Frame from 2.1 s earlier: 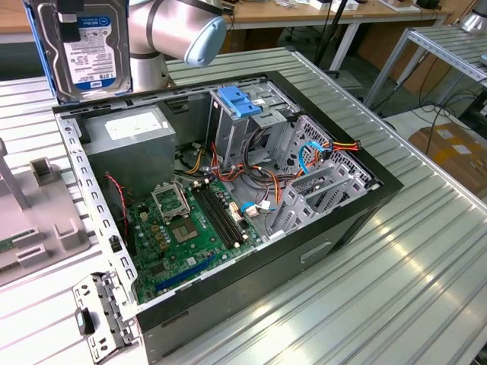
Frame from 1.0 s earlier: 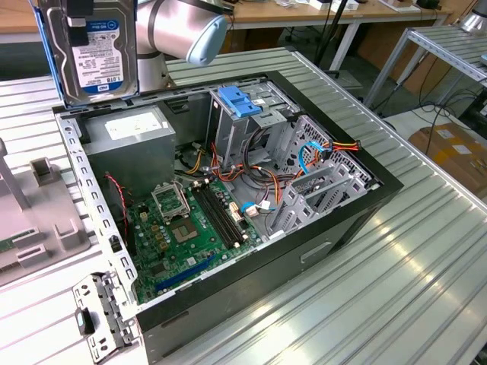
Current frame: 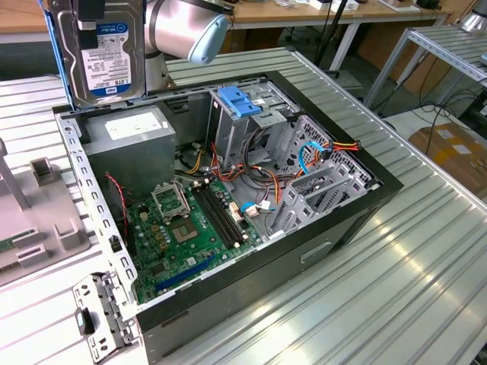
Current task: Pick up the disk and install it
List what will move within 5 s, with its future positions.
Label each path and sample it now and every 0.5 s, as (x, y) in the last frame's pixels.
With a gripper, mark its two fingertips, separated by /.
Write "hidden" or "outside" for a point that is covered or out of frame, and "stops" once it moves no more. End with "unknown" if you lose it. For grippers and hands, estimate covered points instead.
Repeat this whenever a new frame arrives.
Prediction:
hard drive in blue caddy: (100, 50) (103, 52) (107, 53) (112, 54) (118, 55) (124, 56) (130, 58) (137, 59) (142, 60) (150, 61) (156, 63)
gripper: (79, 38)/(86, 48) (84, 39)/(91, 49) (88, 40)/(95, 50) (93, 41)/(100, 52) (97, 42)/(105, 53) (103, 44)/(111, 54) (111, 45)/(119, 56) (117, 47)/(125, 57) (124, 48)/(133, 58) (132, 49)/(140, 59) (139, 50)/(148, 61)

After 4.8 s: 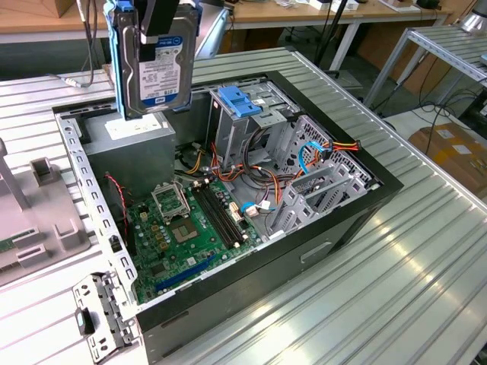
hard drive in blue caddy: (154, 62) (159, 64) (164, 66) (169, 68) (174, 70) (179, 72) (184, 75) (189, 77) (194, 79) (200, 80) (204, 82)
gripper: (137, 50)/(145, 60) (143, 52)/(152, 62) (148, 54)/(157, 65) (152, 56)/(161, 67) (156, 59)/(166, 70) (161, 61)/(171, 72) (166, 63)/(175, 74) (171, 65)/(181, 77) (175, 67)/(186, 79) (181, 69)/(191, 81) (186, 71)/(197, 83)

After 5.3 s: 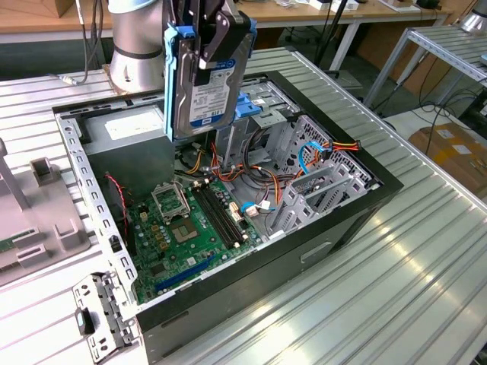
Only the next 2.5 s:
hard drive in blue caddy: (207, 83) (213, 85) (219, 87) (224, 88) (229, 90) (234, 91)
gripper: (189, 72)/(199, 83) (197, 74)/(208, 86) (201, 75)/(212, 87) (207, 77)/(218, 89) (212, 79)/(223, 90) (216, 80)/(228, 91)

